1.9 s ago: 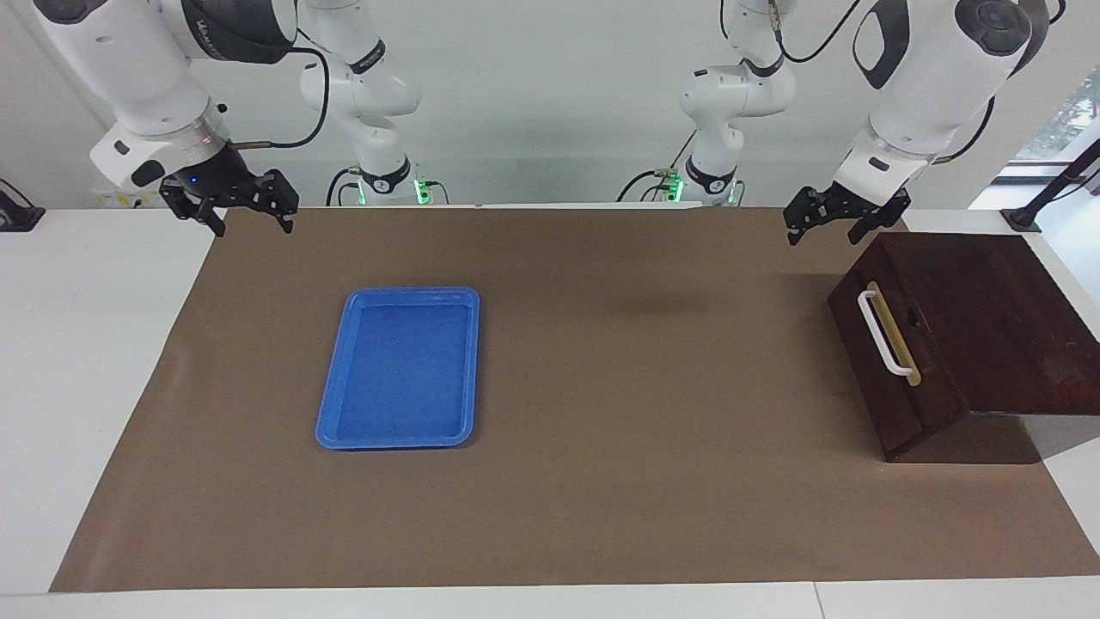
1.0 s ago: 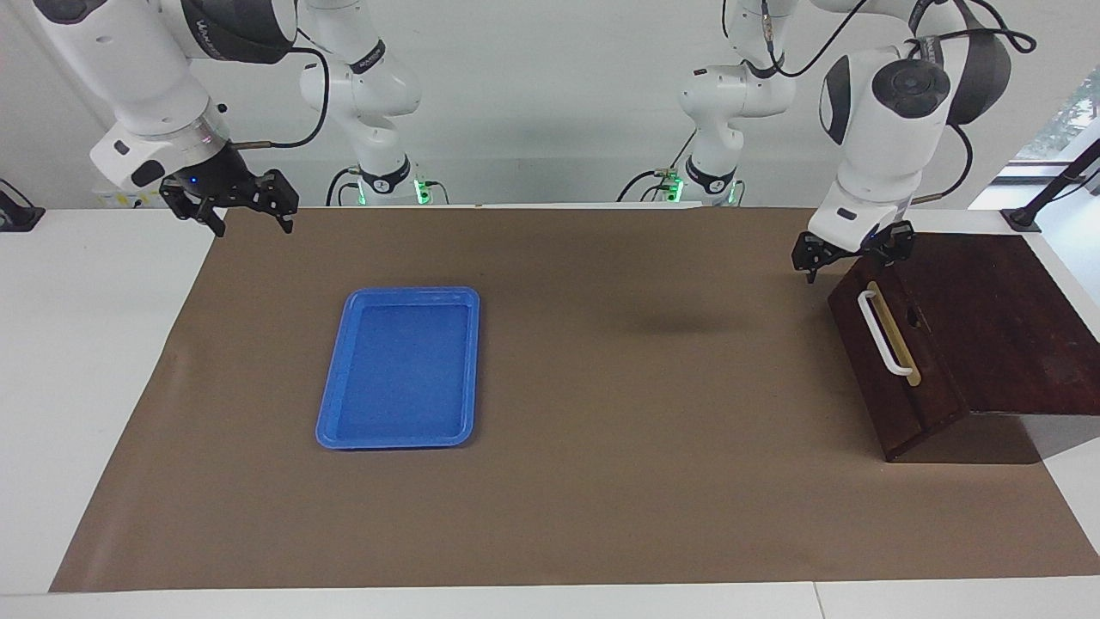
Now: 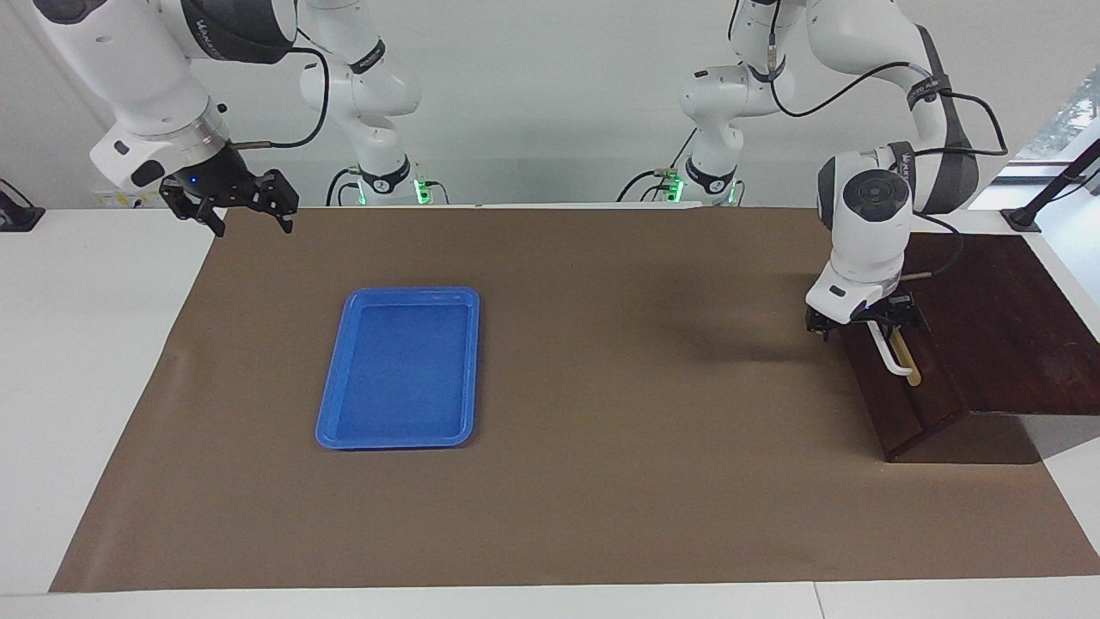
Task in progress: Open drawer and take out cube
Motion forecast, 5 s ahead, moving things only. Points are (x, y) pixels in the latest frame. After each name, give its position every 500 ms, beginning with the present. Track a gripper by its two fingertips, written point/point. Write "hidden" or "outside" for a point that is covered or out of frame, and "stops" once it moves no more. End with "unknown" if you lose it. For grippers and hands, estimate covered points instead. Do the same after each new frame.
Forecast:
yellow cube: hidden hidden hidden (900, 335) (871, 335) stops
wooden drawer with white handle: (951, 340) (951, 340) (944, 340) (915, 340) (886, 340) stops
robot's left gripper: (829, 338)/(886, 333) (830, 342)/(887, 338) (827, 344)/(883, 340) (792, 344)/(848, 345) (758, 339)/(811, 343) (762, 318)/(821, 319) (816, 313)/(866, 297) (887, 328)/(893, 287) (896, 349)/(882, 303) (895, 363)/(877, 317) (889, 363)/(871, 318)

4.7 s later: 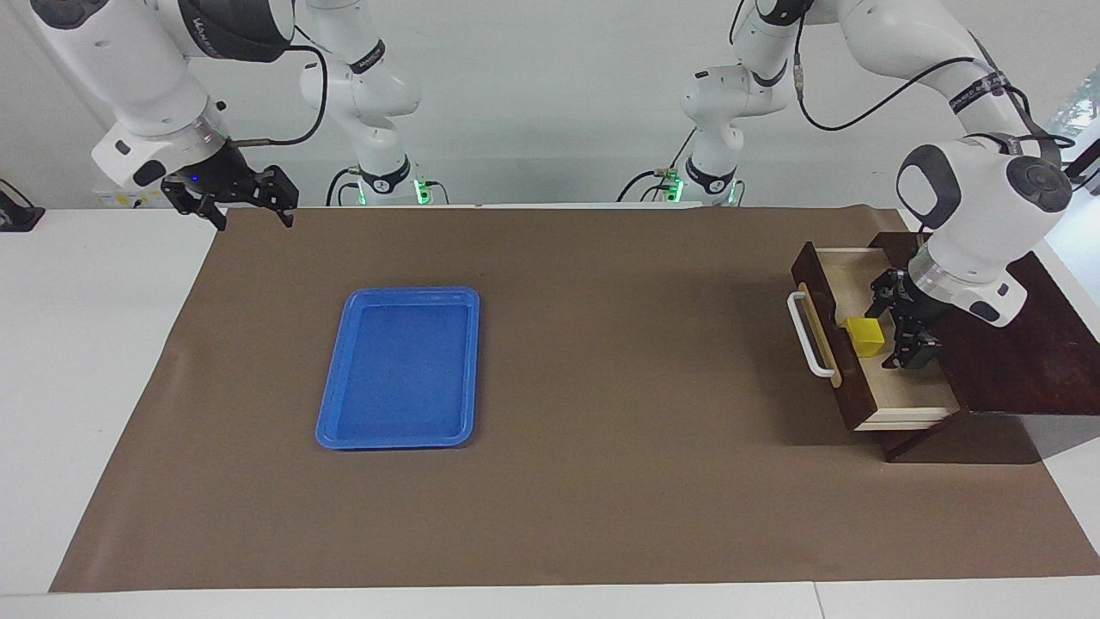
yellow cube: (864, 335) (863, 334) (863, 334) (863, 334) (863, 334) (863, 334) (863, 334) (863, 335) (867, 333) (850, 313) (727, 300)
robot's left gripper: (890, 365)/(872, 319) (889, 362)/(871, 317) (890, 361)/(871, 317) (888, 361)/(870, 316) (888, 358)/(871, 312) (888, 357)/(871, 312) (885, 357)/(869, 312) (878, 362)/(863, 318) (877, 354)/(868, 328) (893, 321)/(882, 293) (736, 313)/(725, 285)
robot's right gripper: (224, 225)/(287, 222) (227, 225)/(290, 222) (288, 226)/(336, 233) (340, 225)/(372, 245) (351, 229)/(380, 252) (351, 229)/(380, 253) (351, 229)/(379, 253) (350, 229)/(379, 253) (350, 229)/(379, 253) (357, 230)/(382, 257) (409, 241)/(426, 276)

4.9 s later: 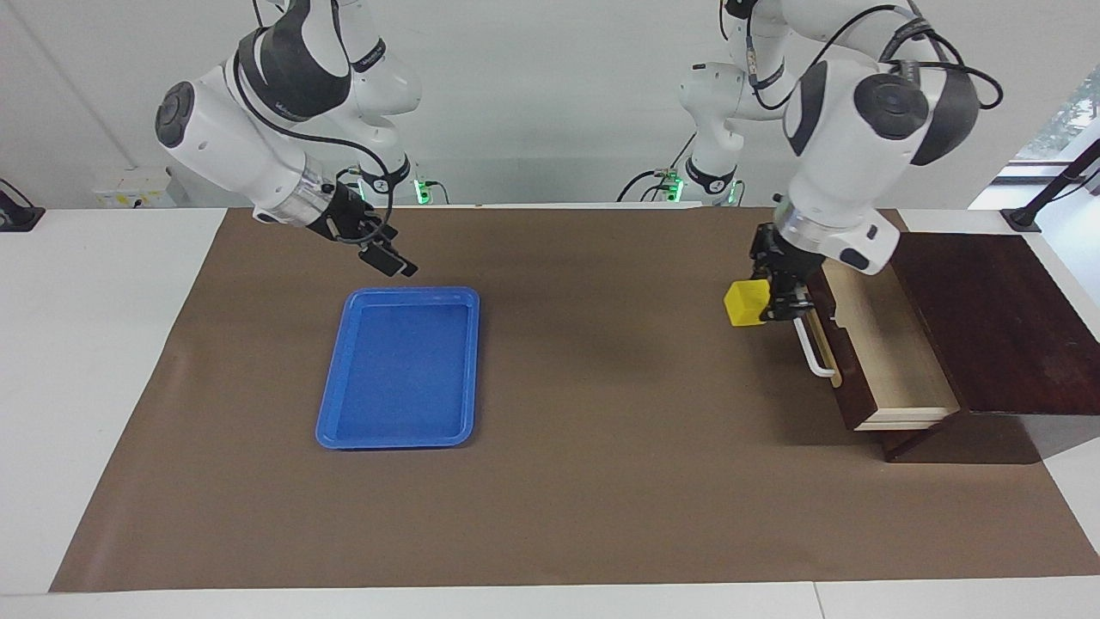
yellow cube: (748, 303) (639, 290) (629, 295) (627, 300) (626, 301) (626, 301) (626, 301) (623, 299) (618, 299) (566, 321) (490, 350)
robot's left gripper: (769, 317)/(758, 289) (655, 302)/(646, 275) (648, 309)/(638, 283) (645, 314)/(636, 288) (643, 315)/(634, 289) (643, 316)/(634, 290) (642, 315)/(633, 289) (639, 314)/(631, 288) (636, 316)/(628, 288) (659, 330)/(647, 284) (747, 351)/(744, 307)
robot's right gripper: (393, 238)/(412, 271) (501, 260)/(515, 298) (555, 264)/(566, 304) (586, 270)/(595, 312) (605, 289)/(613, 333) (619, 282)/(629, 326) (617, 285)/(627, 328) (619, 300)/(624, 326) (615, 301)/(621, 327) (595, 308)/(599, 335) (475, 352)/(474, 381)

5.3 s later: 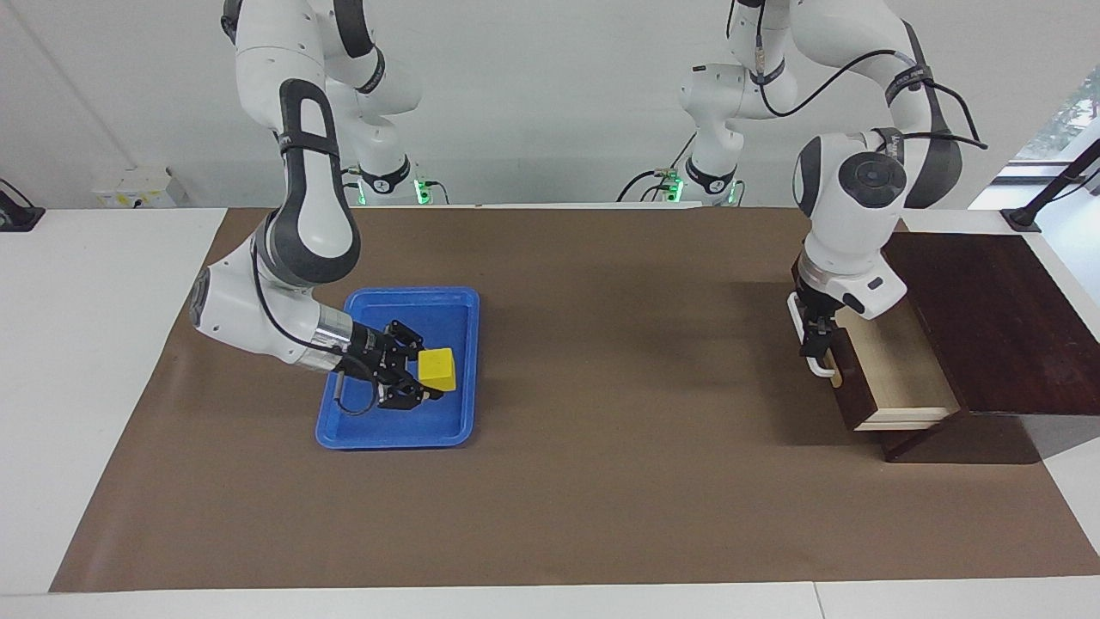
yellow cube: (437, 370) (435, 388) stops
wooden drawer with white handle: (880, 340) (916, 340) (951, 340) stops
robot's left gripper: (806, 354)/(804, 309) (863, 354)/(859, 310) (907, 347)/(902, 302) (893, 336)/(897, 293) (840, 255)/(882, 234) (833, 239)/(885, 229) (803, 229)/(859, 227) stops
robot's right gripper: (442, 367)/(442, 394) (437, 387)/(438, 412) (438, 387)/(439, 412) (441, 386)/(442, 410) (441, 378)/(441, 413) (428, 354)/(428, 400) (373, 294)/(379, 335) (303, 255)/(337, 279) (234, 217)/(295, 220) (219, 217)/(285, 214) (224, 218)/(289, 216)

